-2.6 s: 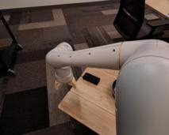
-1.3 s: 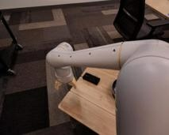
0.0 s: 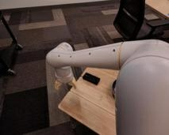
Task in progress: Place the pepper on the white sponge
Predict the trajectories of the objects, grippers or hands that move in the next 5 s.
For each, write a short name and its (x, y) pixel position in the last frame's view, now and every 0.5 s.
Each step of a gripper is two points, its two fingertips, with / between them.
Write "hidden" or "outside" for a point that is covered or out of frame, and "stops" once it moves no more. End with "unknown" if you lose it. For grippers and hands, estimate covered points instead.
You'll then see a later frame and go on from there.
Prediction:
robot's right gripper: (59, 89)/(76, 87) (64, 94)/(81, 91) (79, 96)/(96, 94) (85, 95)/(102, 93) (91, 96)/(108, 93) (110, 96)/(126, 90) (112, 95)/(129, 89) (114, 97)/(130, 89) (126, 105)/(136, 92) (131, 109)/(138, 93) (132, 109)/(141, 94)

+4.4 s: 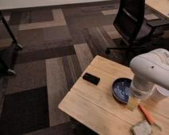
orange pepper: (147, 115) (147, 115) (147, 115) (147, 115) (147, 115) (147, 115) (147, 114) (148, 114) (145, 116) (144, 122) (143, 128)
robot's right gripper: (131, 109)/(138, 93) (131, 109)/(138, 93) (134, 108)/(149, 100) (131, 108)/(146, 102) (135, 106)/(152, 103) (138, 107)/(155, 107) (140, 112)/(156, 111) (147, 113)/(151, 113) (141, 116)/(145, 114) (144, 124)/(147, 121) (142, 129)/(145, 126)

